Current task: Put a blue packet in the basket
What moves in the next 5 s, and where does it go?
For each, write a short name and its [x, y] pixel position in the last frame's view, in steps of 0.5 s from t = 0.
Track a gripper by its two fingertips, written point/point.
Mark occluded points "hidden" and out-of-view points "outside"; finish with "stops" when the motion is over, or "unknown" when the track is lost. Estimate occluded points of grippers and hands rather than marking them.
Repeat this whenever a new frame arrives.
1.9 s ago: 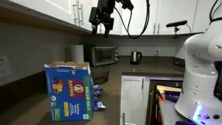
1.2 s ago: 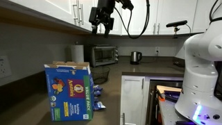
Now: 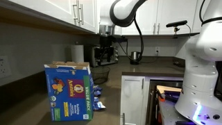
blue snack packet: [96, 93] [96, 93] [96, 93] [96, 93] [96, 93] hidden hidden [92, 93] [92, 93] [92, 93] hidden
gripper: [108, 62]/[100, 65] [105, 67]/[96, 71] [104, 73]/[95, 77] [105, 86]/[96, 92] [104, 91]/[97, 99] [98, 91]/[94, 96] [96, 93]/[95, 95] [97, 90]/[97, 91] [98, 77]/[96, 78] [98, 78]/[93, 82] [96, 87]/[89, 95]

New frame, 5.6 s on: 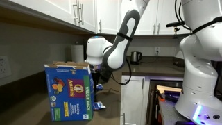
blue snack packet: hidden hidden hidden [99, 88] [102, 91] [106, 94] [108, 96] [108, 96] [108, 95] [107, 93] [106, 91]
gripper: [94, 92]/[90, 98] [92, 94]/[90, 96] [92, 95]/[91, 95] [97, 82]/[96, 82] [100, 67]/[100, 68] [105, 73]/[100, 75] [113, 82]/[105, 88] [114, 89]/[108, 97] [112, 90]/[107, 98] [109, 92]/[107, 97] [106, 93]/[105, 94]

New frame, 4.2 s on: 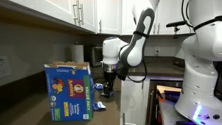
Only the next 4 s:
blue snack packet: [108, 94] [107, 92] [106, 90] [107, 77] [107, 68] [107, 63] [104, 66] [102, 74] [101, 78]
gripper: [111, 91]/[108, 97] [108, 93]/[106, 95] [106, 92]/[106, 93] [109, 77]/[108, 78] [109, 67]/[108, 67] [109, 63]/[108, 64] [106, 67]/[105, 68] [104, 65]/[99, 69] [103, 65]/[96, 70]

